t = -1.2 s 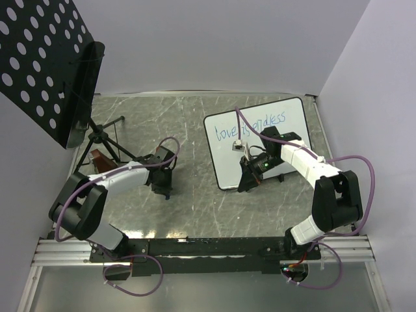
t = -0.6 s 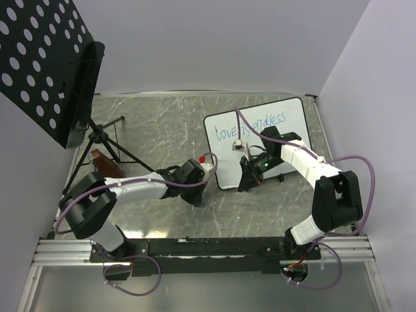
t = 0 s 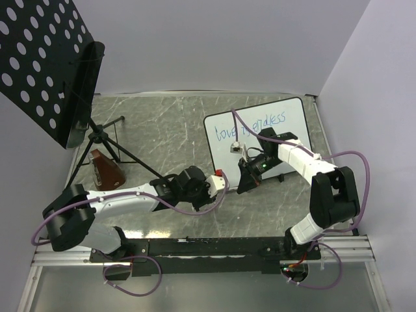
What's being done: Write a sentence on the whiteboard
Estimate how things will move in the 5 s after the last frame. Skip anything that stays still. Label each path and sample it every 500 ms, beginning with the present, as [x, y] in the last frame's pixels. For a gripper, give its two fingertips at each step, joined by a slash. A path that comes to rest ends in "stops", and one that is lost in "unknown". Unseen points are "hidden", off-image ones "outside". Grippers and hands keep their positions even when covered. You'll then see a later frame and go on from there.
white marker pen: [237, 189] [234, 193] [234, 194] [233, 194] [233, 195] hidden hidden hidden hidden hidden [232, 196]
robot's left gripper: [212, 200]/[212, 200] [212, 201]/[212, 201] [212, 200]/[212, 200] [213, 201]/[213, 201] [214, 202]/[214, 202] [217, 201]/[217, 201] [220, 200]/[220, 200] [223, 200]/[223, 200] stops
robot's right gripper: [237, 192]/[238, 191] [234, 197]/[235, 196] [234, 198]/[234, 197] [233, 198]/[234, 197] [233, 199]/[233, 198] [232, 201]/[233, 200] [232, 200]/[233, 199] stops

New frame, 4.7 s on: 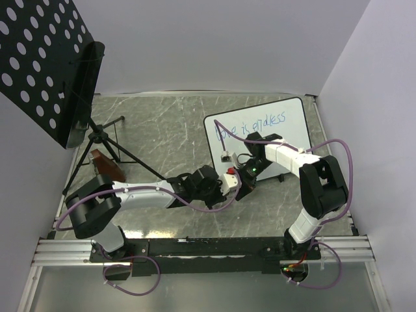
blue marker cap: hidden [218, 201] [216, 201] [216, 200] [215, 200] [217, 201] [219, 202] [219, 202] [217, 200] [213, 201] [210, 207]
white marker pen: hidden [232, 196] [231, 196] [230, 195] [229, 196] [231, 197] [232, 198] [232, 197] [231, 195] [227, 197] [225, 202]
robot's left gripper: [225, 198]/[225, 198] [231, 182]/[231, 182] [218, 179]/[224, 192] [208, 189]/[213, 208] [210, 195]/[212, 212] [214, 193]/[215, 203] [219, 204]/[219, 204] [223, 205]/[223, 206] [219, 203]/[219, 203] [211, 205]/[211, 205] [209, 204]/[211, 211]
robot's right gripper: [235, 199]/[236, 198] [232, 201]/[232, 200] [231, 200]/[231, 200] [230, 200]/[230, 199] [230, 199]/[230, 198] [230, 201]/[230, 200] [232, 201]/[232, 200] [234, 203]/[234, 202] [232, 205]/[231, 201] [242, 188]/[244, 177] [260, 167]/[266, 156]

